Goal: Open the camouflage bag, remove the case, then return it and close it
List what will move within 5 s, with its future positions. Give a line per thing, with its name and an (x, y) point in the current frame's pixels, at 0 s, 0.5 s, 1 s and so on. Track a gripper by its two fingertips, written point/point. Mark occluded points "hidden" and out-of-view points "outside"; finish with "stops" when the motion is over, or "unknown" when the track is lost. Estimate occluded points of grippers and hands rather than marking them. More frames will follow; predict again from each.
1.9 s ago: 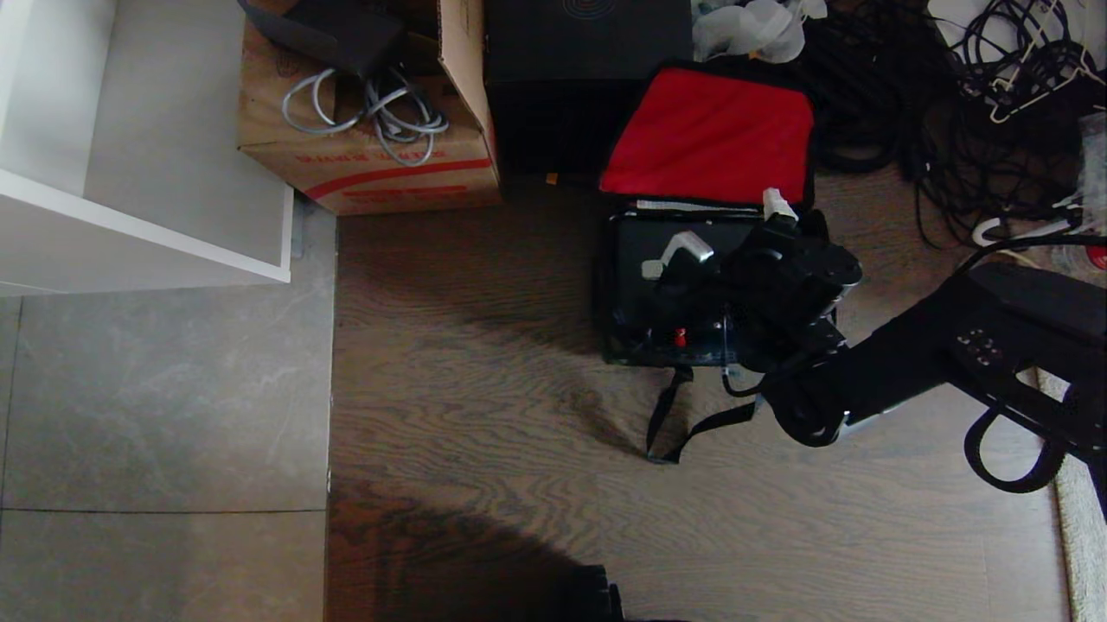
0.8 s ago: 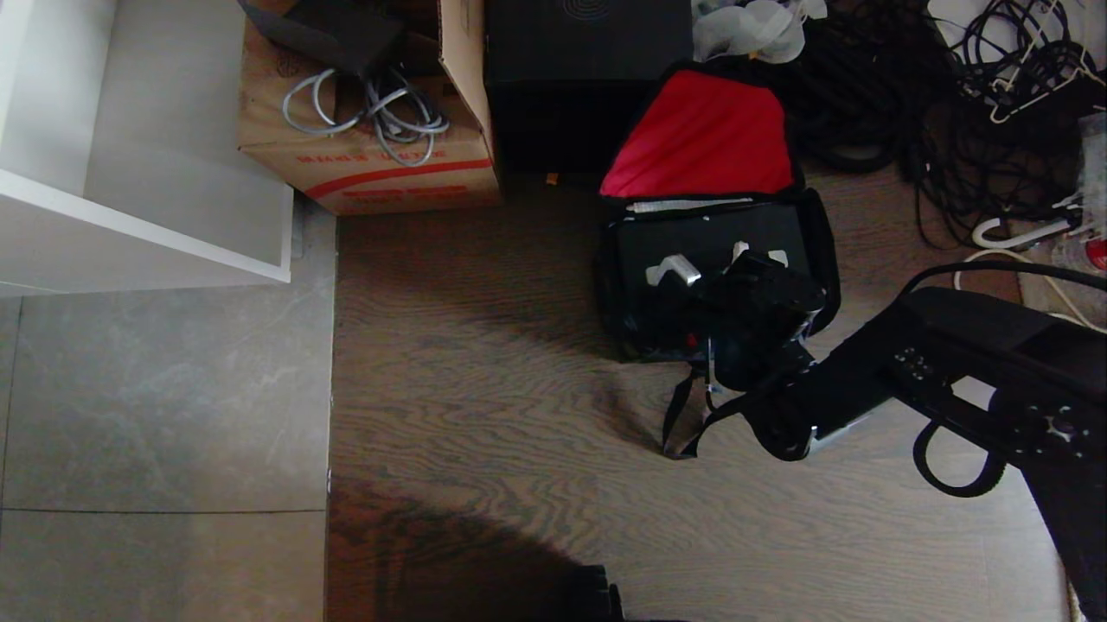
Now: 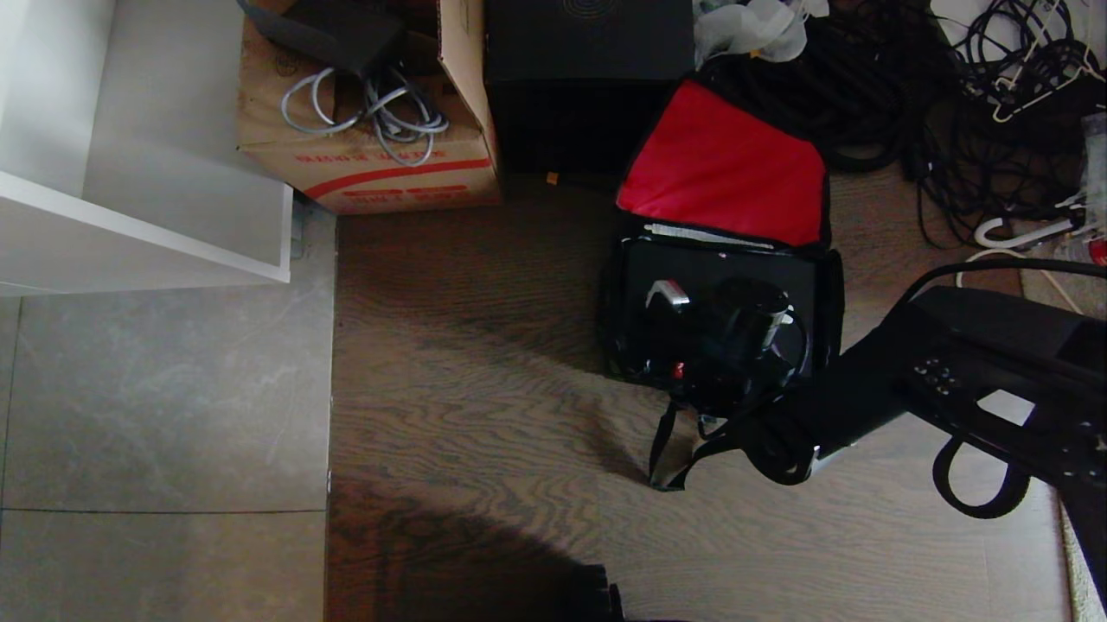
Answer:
camouflage bag with red-lined lid: (720, 259) (711, 300) (706, 313) (706, 313) (706, 312) (708, 306) (712, 302) (712, 302) (712, 295) (714, 283) (717, 283)
black case with handle: (720, 314) (710, 339) (703, 348) (702, 345) (702, 341) (705, 333) (709, 326) (710, 325) (713, 314) (717, 300) (719, 302)
robot's right gripper: (752, 284)/(755, 280) (744, 309)/(746, 305) (734, 330)/(736, 326) (711, 351)/(732, 316) (681, 334)/(712, 284) (696, 303)/(734, 244) (716, 298)/(755, 236) (707, 325)/(739, 268) (725, 303)/(761, 249) (737, 289)/(777, 239) (749, 303)/(786, 256)

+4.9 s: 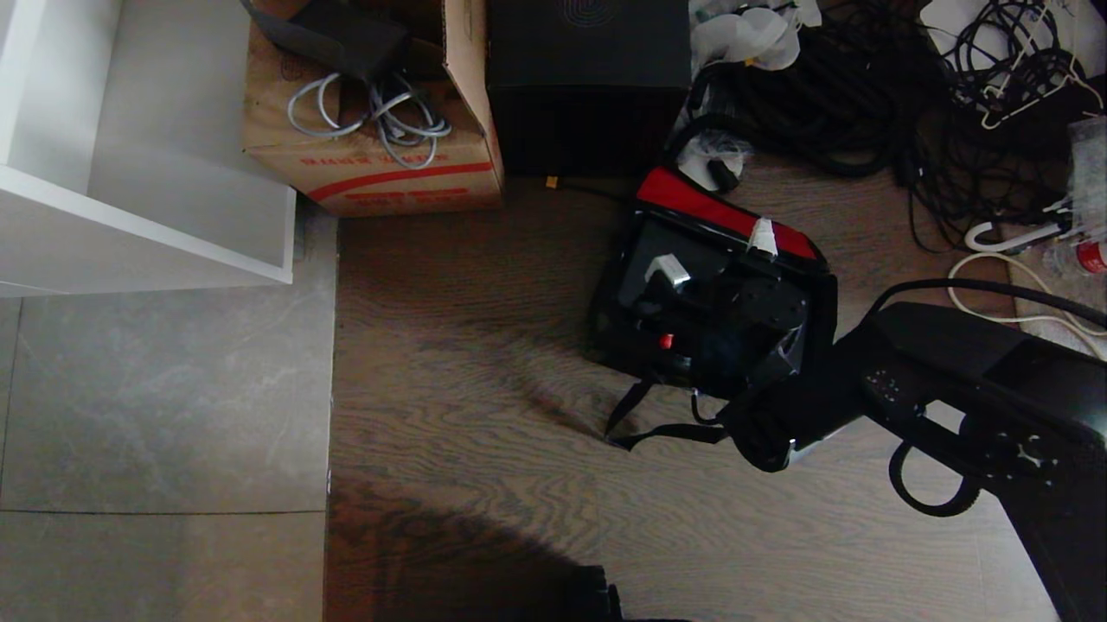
camouflage bag with red-lined lid: (714, 283) (723, 282) (728, 283) (730, 290) (739, 292) (758, 273) (764, 266) stops
black case with handle: (716, 302) (727, 301) (732, 304) (732, 314) (742, 314) (768, 284) (785, 273) (826, 249) (883, 242) (953, 237) (1023, 233)
robot's right gripper: (742, 300)/(779, 252) (759, 306)/(795, 261) (766, 311)/(792, 277) (774, 308)/(778, 303) (784, 289)/(788, 284) (819, 228)/(826, 221) (844, 204)/(852, 196) (891, 165)/(902, 155) (971, 144)/(984, 132) (1086, 135)/(1103, 122) outside

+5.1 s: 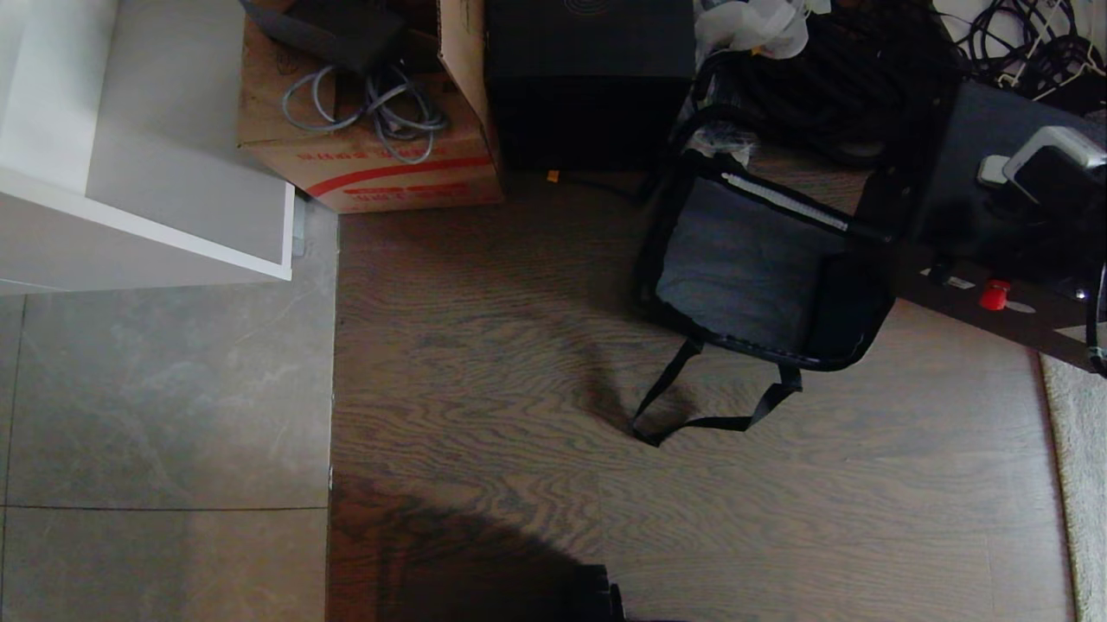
camouflage bag with red-lined lid: (768, 259) (768, 259) (769, 259) (771, 258) (768, 259) (781, 266) (782, 266) (770, 267) (756, 268) (733, 267) (726, 257)
black case with handle: (1041, 232) (1044, 243) (1058, 253) (1050, 268) (1048, 273) (1077, 246) (1093, 235) (1048, 256) (995, 282) (955, 287) (964, 266)
robot's right gripper: outside outside outside outside outside outside outside outside outside (1048, 226)/(1057, 218) (1066, 196)/(1076, 188)

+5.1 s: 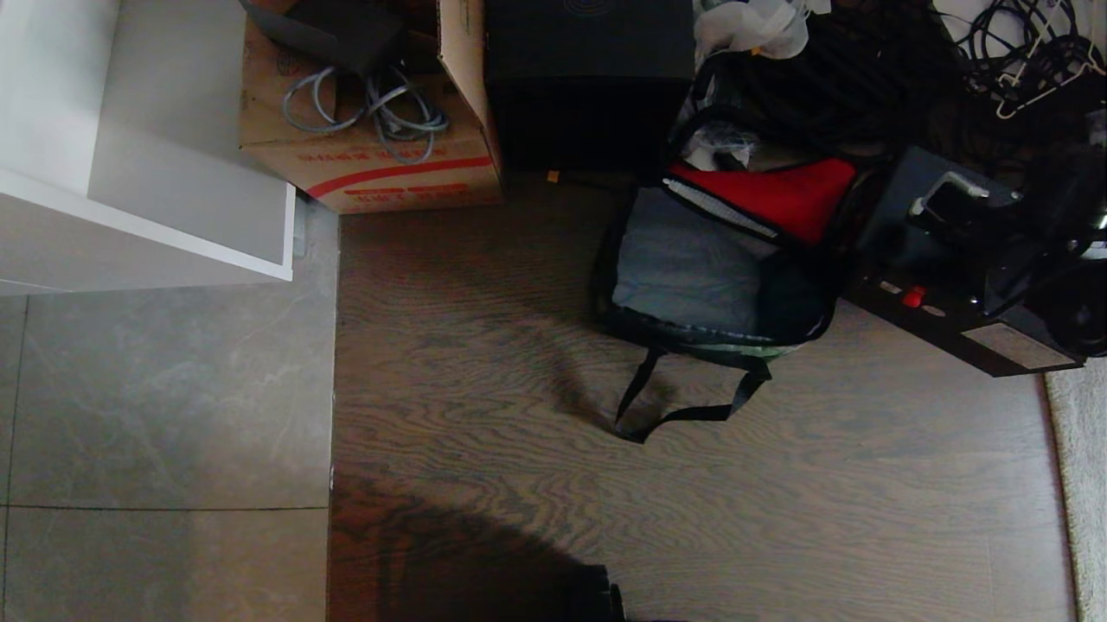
black case with handle: (965, 263) (1013, 238) (1042, 230) (1043, 247) (1001, 287) (937, 287) (908, 283) stops
robot's right gripper: (1078, 192)/(1088, 184) outside outside outside outside (975, 248)/(984, 243) (926, 258)/(934, 253) (902, 284)/(934, 261) (901, 328)/(948, 289) (902, 349)/(965, 297) (813, 356)/(884, 317)

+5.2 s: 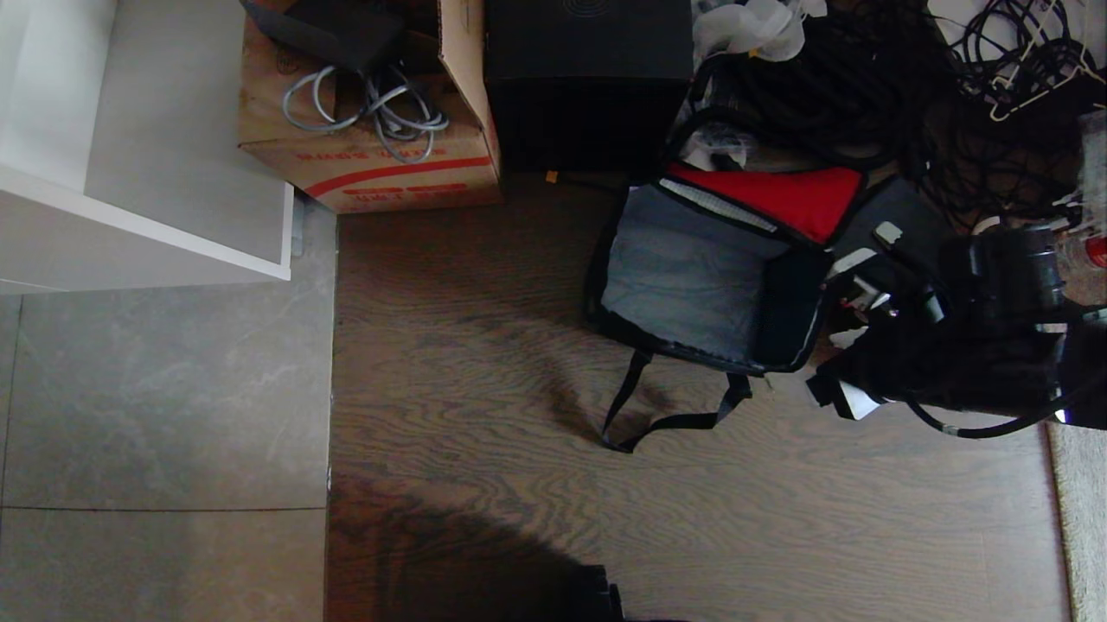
robot's right gripper: (766, 365)/(830, 323) (683, 372)/(734, 323) (643, 366)/(690, 313) (641, 361)/(678, 321) (627, 340)/(628, 338) (576, 342)/(577, 341) (571, 342)/(572, 340) (632, 322)/(633, 321) (765, 372)/(783, 370) (776, 314)/(832, 332) (788, 284)/(846, 322)

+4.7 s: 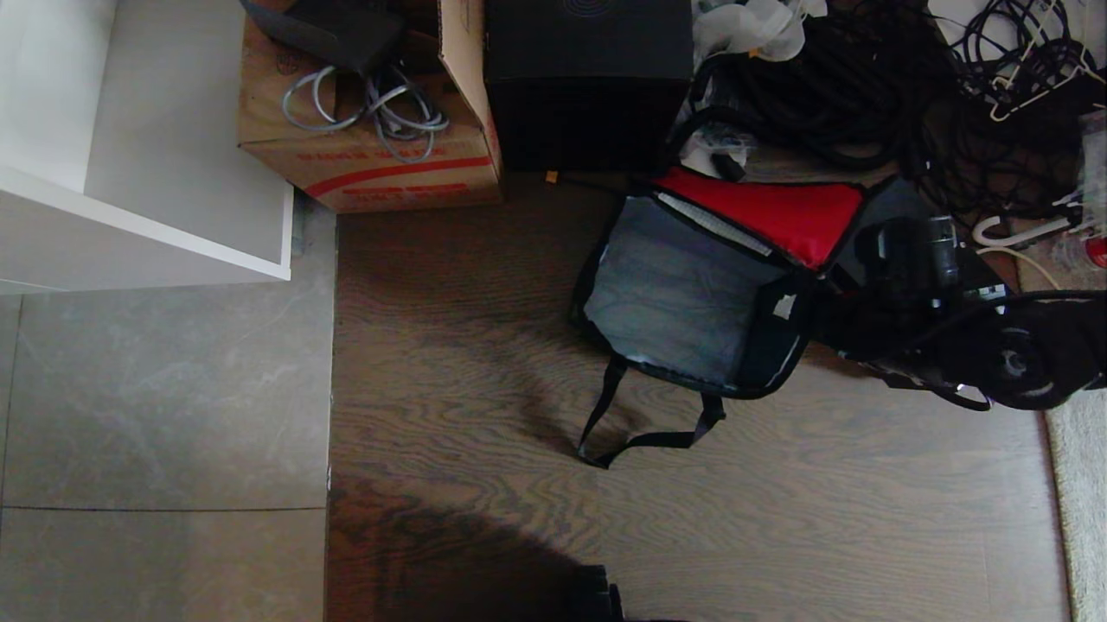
camouflage bag with red-lined lid: (711, 276) (711, 276) (711, 276) (700, 276) (681, 260) (676, 257) (676, 261) stops
robot's right gripper: (778, 296)/(836, 322) (785, 287)/(842, 327) (780, 296)/(818, 323) (782, 306)/(784, 308) (732, 288)/(734, 289) (729, 308)/(741, 313) (731, 327)/(779, 343) (808, 380)/(856, 391) (970, 475)/(973, 475) outside outside

